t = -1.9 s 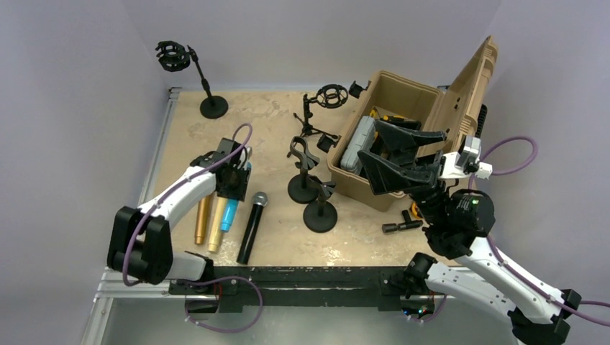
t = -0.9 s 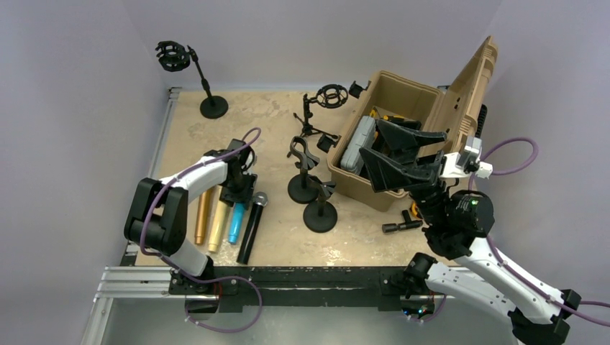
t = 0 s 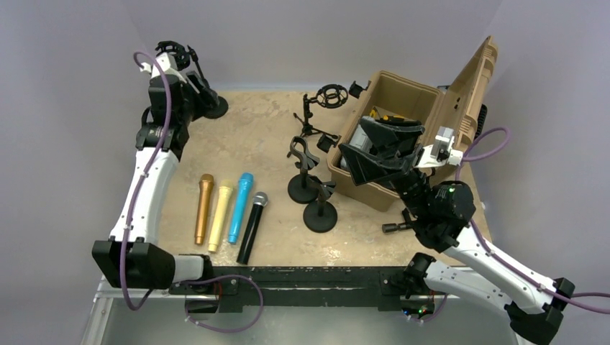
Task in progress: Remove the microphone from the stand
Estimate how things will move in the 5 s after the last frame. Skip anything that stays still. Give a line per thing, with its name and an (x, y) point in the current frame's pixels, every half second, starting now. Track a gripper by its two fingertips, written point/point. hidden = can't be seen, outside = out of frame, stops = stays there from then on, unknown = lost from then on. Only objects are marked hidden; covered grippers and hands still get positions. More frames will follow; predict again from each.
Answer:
robot's left gripper: (197, 102)/(214, 93) (182, 72)/(191, 56) (190, 50)/(197, 40) (192, 31)/(207, 25) (194, 40)/(216, 40) (190, 32)/(213, 34) (184, 37)/(207, 37) (188, 42)/(210, 42) (199, 67)/(219, 67) (210, 62)/(231, 64) (199, 44)/(221, 46)
robot's right gripper: (341, 142)/(360, 118) (342, 137)/(362, 113) (334, 134)/(356, 113) (325, 135)/(347, 114) (312, 134)/(334, 115) (295, 129)/(317, 111) (296, 126)/(317, 111) (298, 126)/(319, 110) (297, 125)/(317, 110) (293, 126)/(313, 110) (292, 127)/(312, 110)

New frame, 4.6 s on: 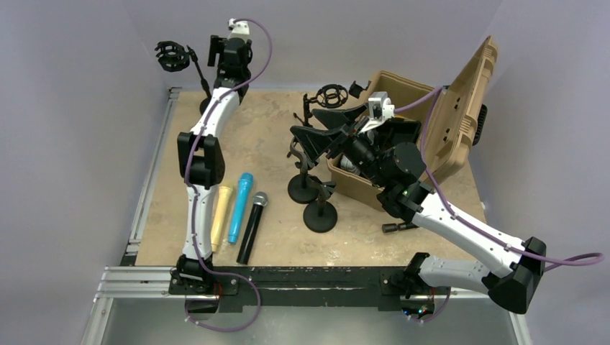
robot's left gripper: (210, 53)/(232, 55) (198, 43)/(220, 45) (191, 44)/(213, 45) (186, 45)/(209, 46) (187, 45)/(210, 46) (189, 47)/(212, 47) (192, 52)/(215, 50) (195, 52)/(218, 51) (198, 63)/(220, 64) (201, 72)/(222, 72) (202, 74)/(224, 73)

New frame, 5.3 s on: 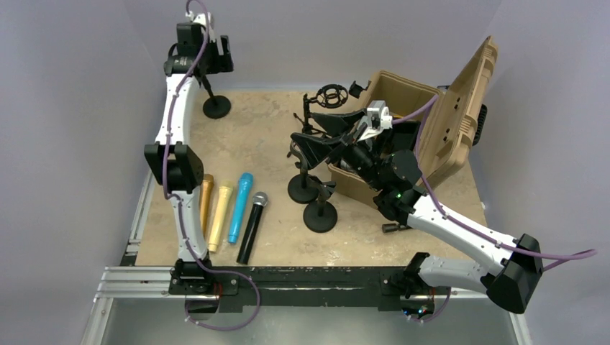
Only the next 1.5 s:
robot's left gripper: (209, 66)/(232, 64) (219, 41)/(243, 41) (237, 105)/(258, 115) (200, 110)/(229, 131)
robot's right gripper: (293, 133)/(312, 114) (311, 127)/(333, 109) (353, 116)/(378, 102) (413, 94)/(437, 87)

